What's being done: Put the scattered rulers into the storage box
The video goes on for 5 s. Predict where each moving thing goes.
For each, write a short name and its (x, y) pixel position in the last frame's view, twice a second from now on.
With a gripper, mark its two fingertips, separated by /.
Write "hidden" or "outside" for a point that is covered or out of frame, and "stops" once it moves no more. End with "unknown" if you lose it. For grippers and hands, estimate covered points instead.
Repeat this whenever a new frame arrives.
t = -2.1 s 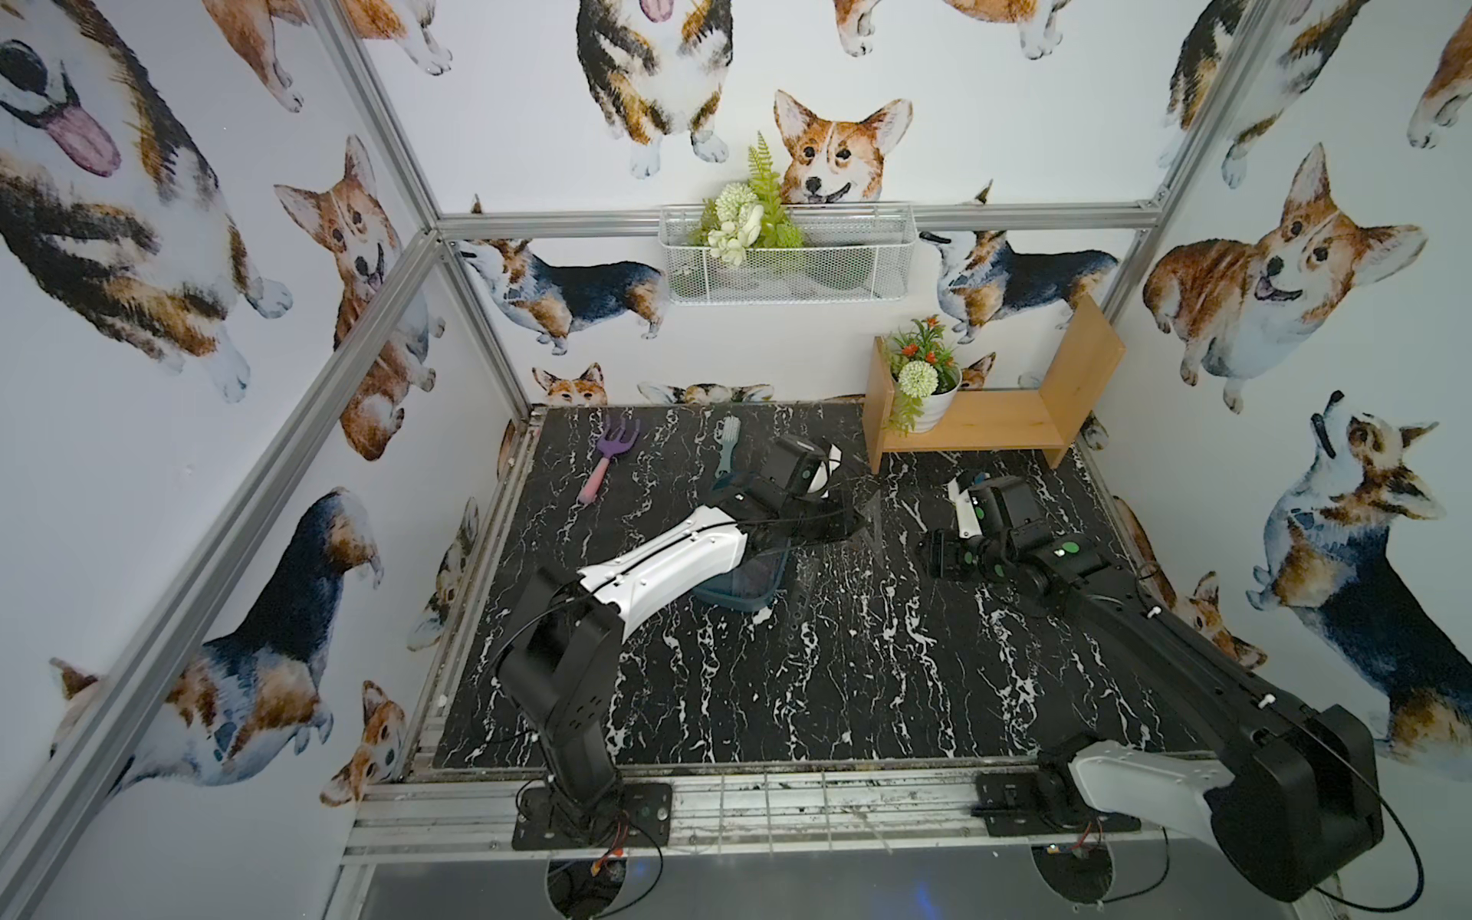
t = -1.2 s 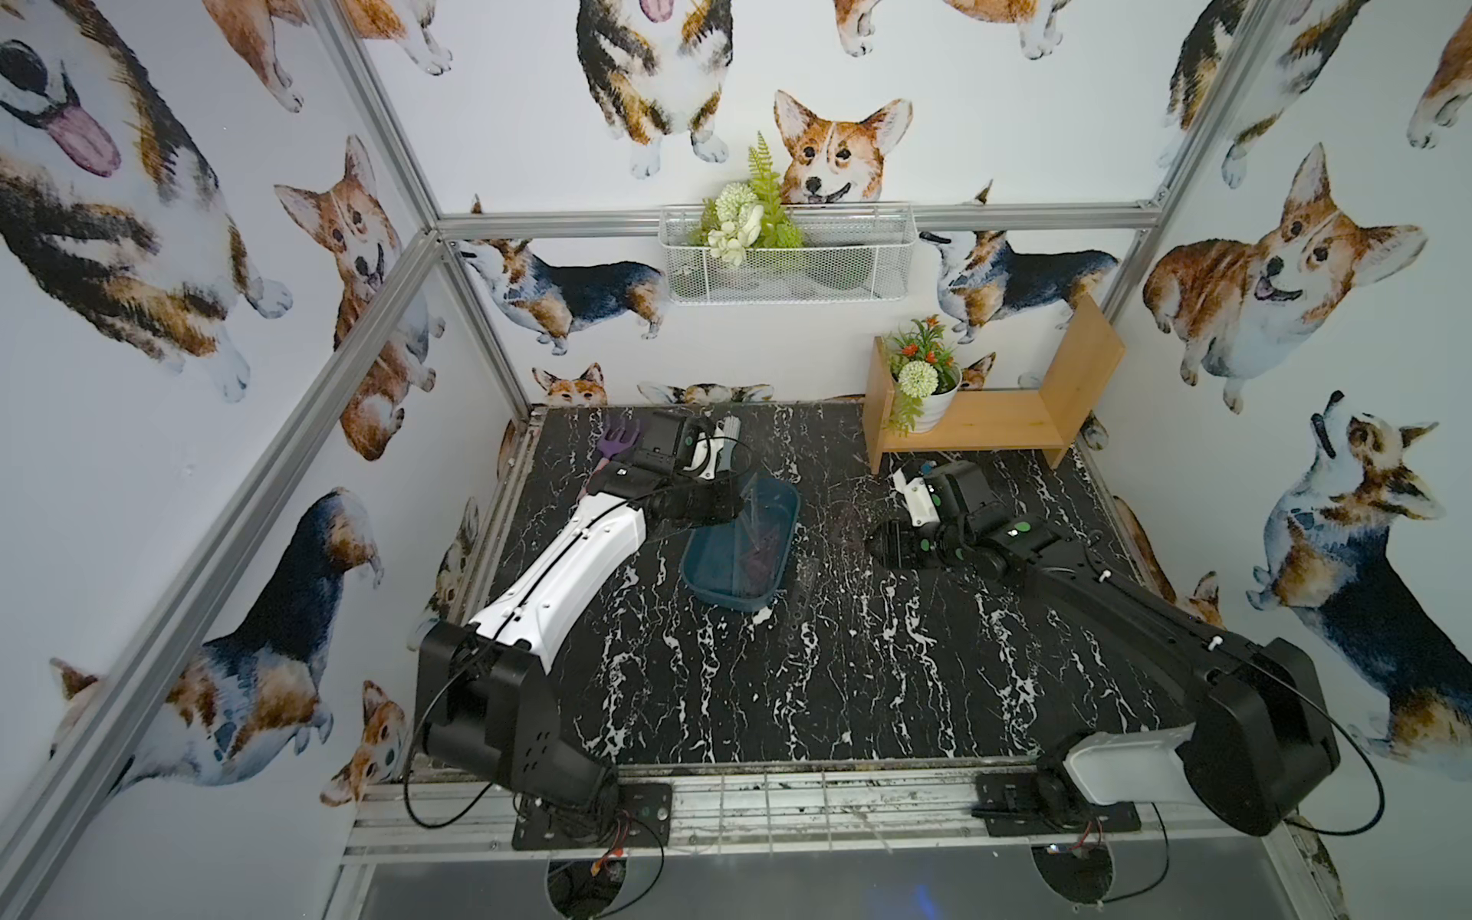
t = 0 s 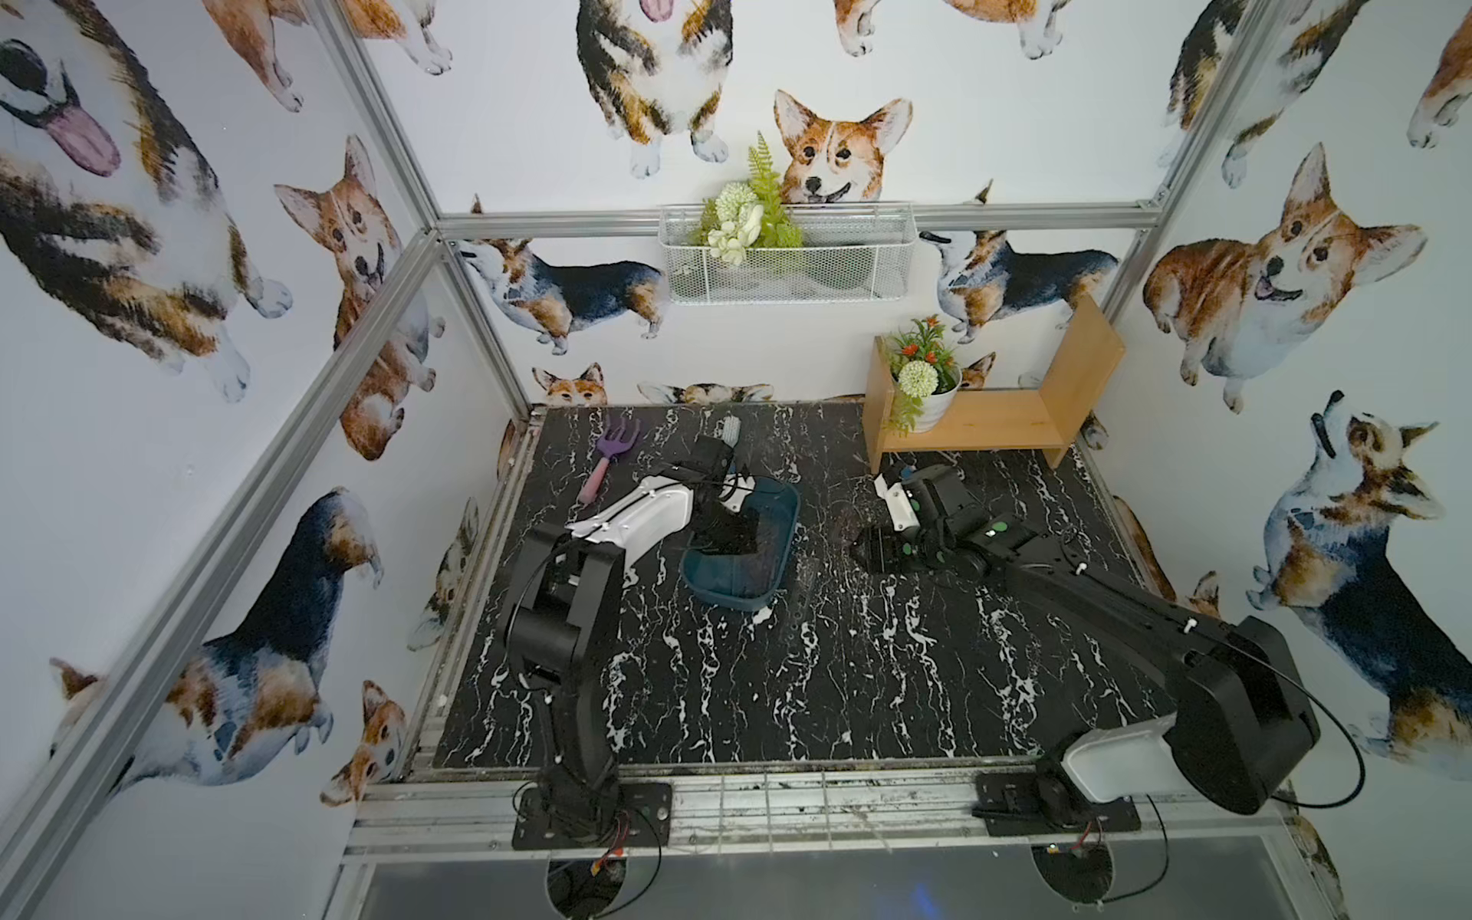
left gripper: (757, 538)/(754, 547) (756, 527)/(753, 546) (749, 518)/(745, 540) (753, 521)/(748, 544) (772, 543)/(767, 563) (792, 564)/(785, 583) (796, 568)/(789, 586) (809, 565)/(802, 585) (831, 562)/(824, 583) (864, 581)/(860, 600) (870, 597)/(865, 615)
right gripper: (858, 566)/(853, 543) (858, 561)/(853, 538) (858, 553)/(853, 530) (855, 545)/(850, 522) (848, 539)/(843, 517) (841, 533)/(836, 512) (839, 533)/(835, 512) (849, 537)/(845, 517) (864, 546)/(860, 525) (888, 589)/(883, 566) (897, 621)/(892, 598)

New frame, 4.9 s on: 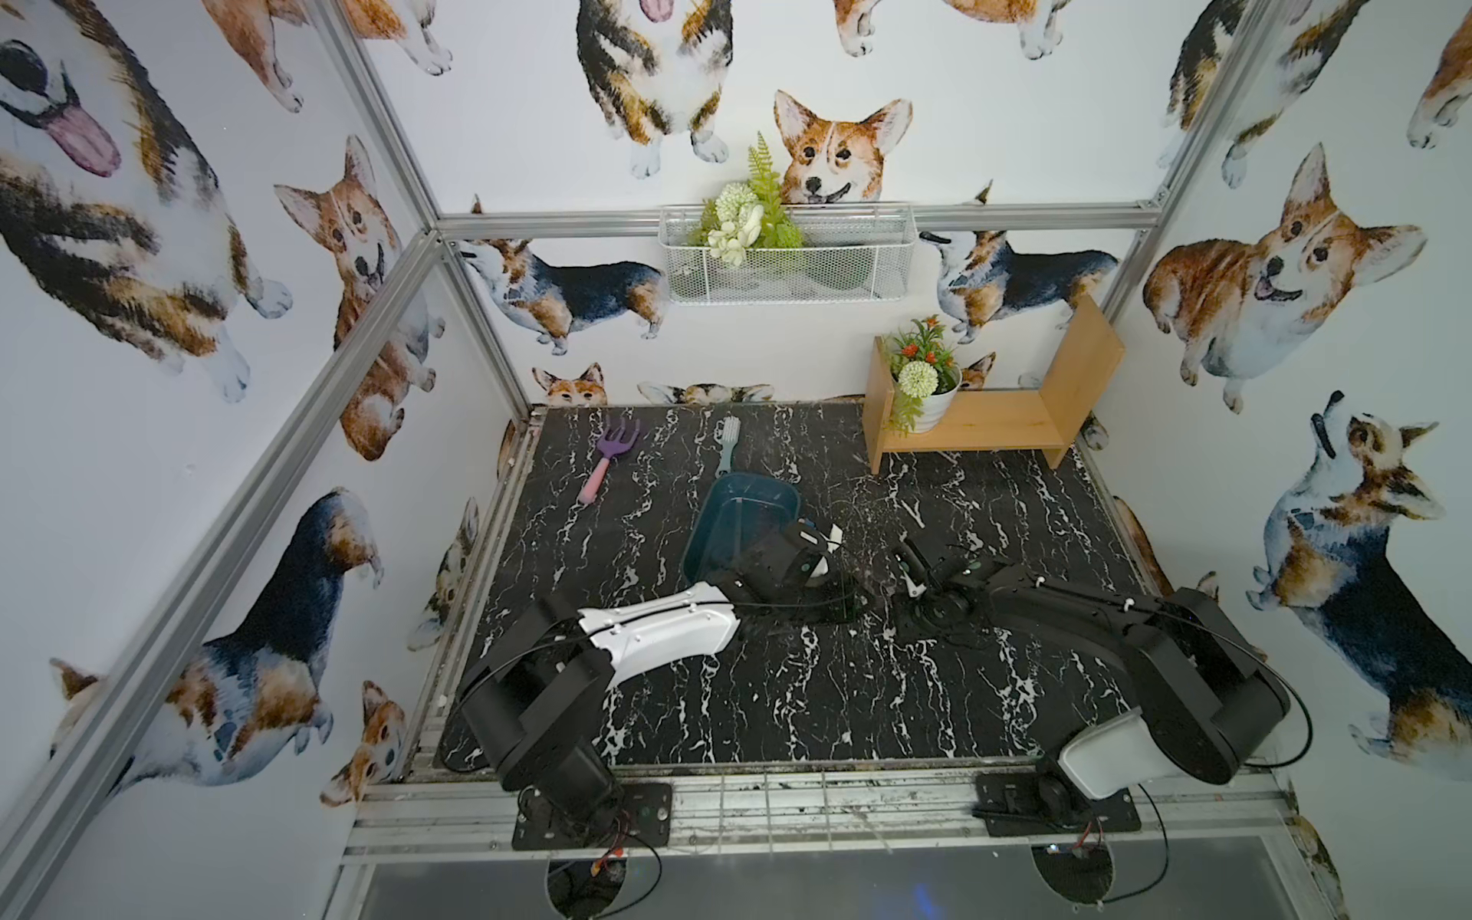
right gripper: (897, 628)/(892, 605) (897, 596)/(892, 573) (878, 593)/(873, 570) (876, 605)/(872, 582) (875, 601)/(872, 578) (878, 585)/(874, 564) stops

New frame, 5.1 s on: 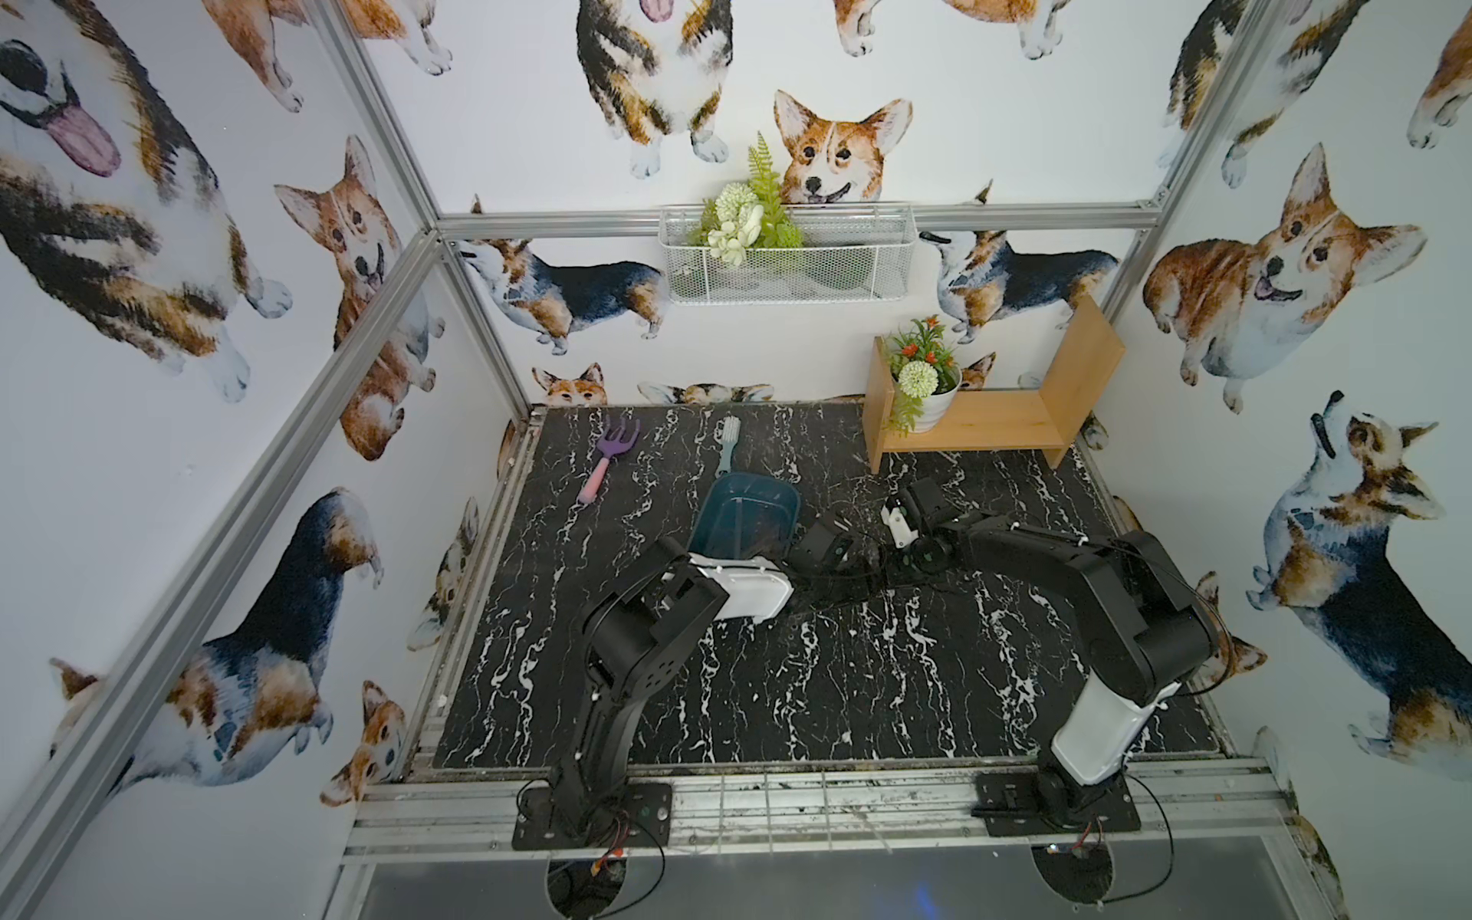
right gripper: (886, 582)/(881, 561) (887, 582)/(883, 561) (892, 583)/(887, 562) (899, 586)/(894, 564) (906, 588)/(901, 565) (909, 598)/(904, 574) (905, 613)/(901, 587) (893, 624)/(888, 599) (897, 617)/(892, 593) (900, 610)/(896, 587) (904, 604)/(900, 581)

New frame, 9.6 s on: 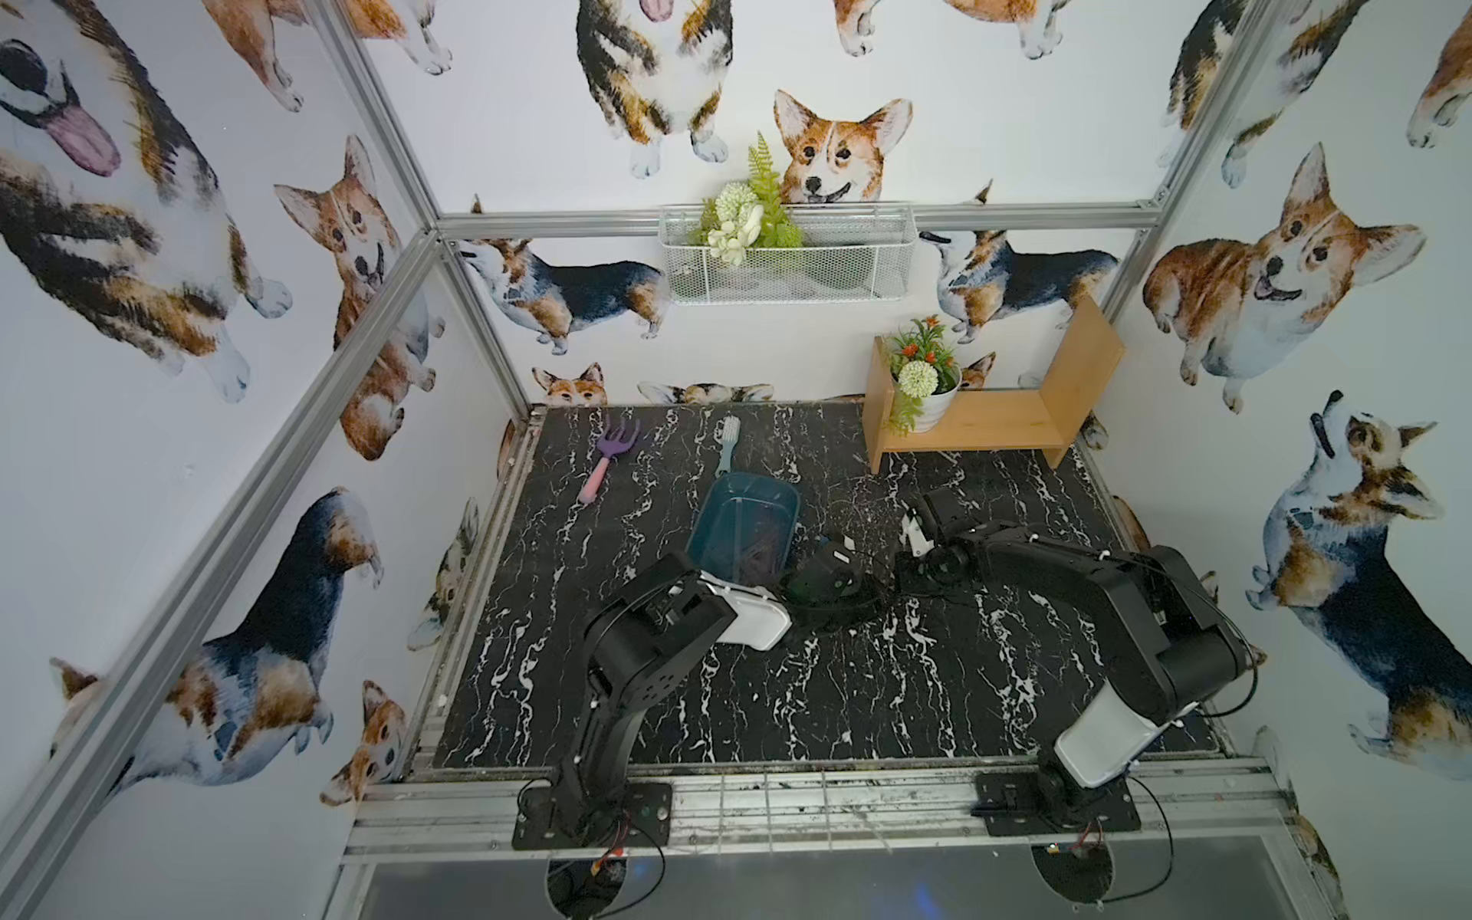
translucent pink ruler: (888, 582) (885, 579) (883, 577) (883, 577) (883, 574) (882, 562) (870, 532) (806, 513) (762, 519) (758, 539) (759, 550)
left gripper: (895, 593)/(890, 609) (881, 587)/(876, 603) (871, 581)/(866, 597) (876, 575)/(872, 591) (880, 575)/(877, 586) (879, 567)/(877, 577) (866, 539)/(864, 548) (801, 518)/(799, 527) (753, 524)/(751, 533) (751, 541)/(748, 550) (756, 536)/(752, 552)
right gripper: (899, 591)/(895, 570) (897, 587)/(892, 567) (895, 584)/(890, 563) (895, 584)/(890, 563) (896, 588)/(892, 565) (909, 578)/(906, 552) (914, 565)/(912, 537) (892, 564)/(888, 538) (861, 571)/(856, 546) (846, 582)/(841, 557) (833, 592)/(828, 568)

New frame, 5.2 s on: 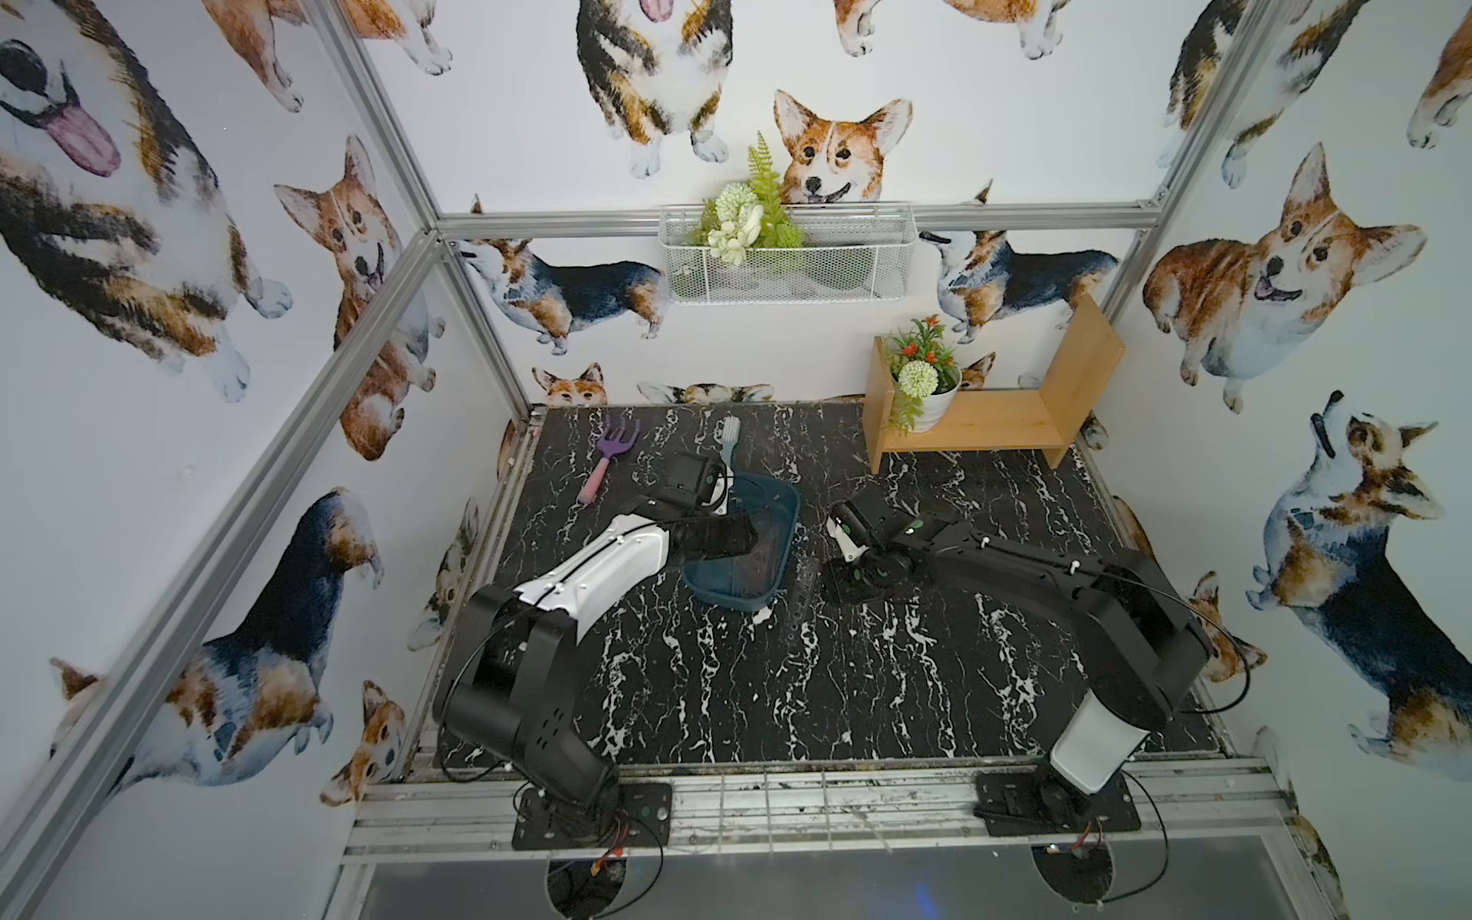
left gripper: (757, 529)/(752, 550) (715, 506)/(711, 529) (692, 522)/(688, 545) (696, 526)/(692, 549) (700, 530)/(696, 551) (703, 537)/(699, 554) (704, 540)/(699, 556) (713, 540)/(707, 562) (767, 550)/(762, 573) (801, 554)/(797, 577) (821, 563)/(814, 586)
right gripper: (826, 596)/(821, 573) (805, 609)/(800, 586) (789, 609)/(784, 589) (785, 601)/(782, 583) (779, 596)/(777, 580) (772, 590)/(772, 576) (770, 591)/(770, 577) (791, 602)/(789, 583) (849, 612)/(845, 590) (869, 614)/(864, 590) (874, 619)/(869, 596)

